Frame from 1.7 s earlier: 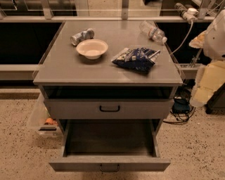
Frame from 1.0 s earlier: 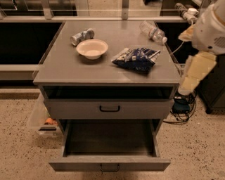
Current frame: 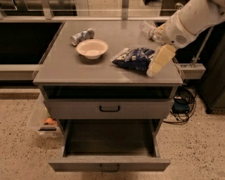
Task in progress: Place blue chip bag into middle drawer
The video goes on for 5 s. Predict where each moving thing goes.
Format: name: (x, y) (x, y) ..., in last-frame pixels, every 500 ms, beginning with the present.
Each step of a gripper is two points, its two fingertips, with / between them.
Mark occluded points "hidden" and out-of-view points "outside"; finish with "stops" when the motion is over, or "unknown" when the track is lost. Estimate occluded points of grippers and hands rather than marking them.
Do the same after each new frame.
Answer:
blue chip bag: (136, 60) (136, 60) (135, 60) (133, 59) (133, 59) (132, 59) (132, 59) (131, 65) (142, 78) (148, 80) (151, 96)
robot gripper: (150, 74)/(152, 34) (140, 82)/(143, 46) (135, 82)/(138, 52) (133, 77)/(136, 58) (134, 72)/(136, 62) (134, 69)/(136, 63) (133, 69)/(135, 63) (134, 71)/(136, 65) (149, 78)/(151, 72) (155, 80)/(157, 74) (157, 97)/(159, 91)

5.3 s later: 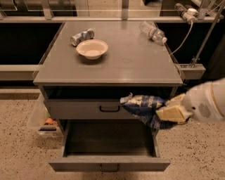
blue chip bag: (152, 111) (148, 127) (143, 143) (136, 154) (124, 153) (113, 149) (107, 142) (107, 143) (108, 145) stops
robot gripper: (157, 112)/(159, 107) (152, 129)/(154, 124) (147, 145)/(149, 140) (140, 156)/(142, 152) (128, 155)/(129, 151) (117, 151)/(119, 147) (111, 143)/(112, 140) (111, 143)/(112, 140) (112, 145)/(113, 142) (112, 147)/(114, 144) (112, 147)/(114, 144)

